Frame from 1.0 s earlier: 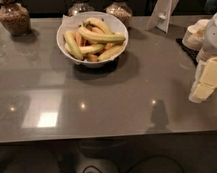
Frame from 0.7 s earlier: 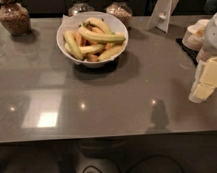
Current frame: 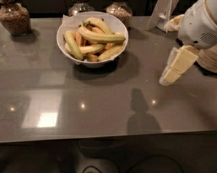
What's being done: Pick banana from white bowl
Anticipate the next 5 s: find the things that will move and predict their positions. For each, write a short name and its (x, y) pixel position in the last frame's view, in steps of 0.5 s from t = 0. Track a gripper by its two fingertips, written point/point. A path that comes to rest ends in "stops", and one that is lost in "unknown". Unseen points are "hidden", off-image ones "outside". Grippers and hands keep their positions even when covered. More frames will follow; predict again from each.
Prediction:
robot gripper with cream fingers: (168, 83)/(162, 82) (132, 65)/(128, 64) (101, 52)/(97, 50) (101, 52)/(97, 50) (97, 50)/(95, 48) (93, 47)/(93, 43) (90, 47)/(93, 34) (91, 45)/(94, 34) (92, 44)/(95, 35) (96, 43)/(98, 33) (99, 43)/(101, 30)

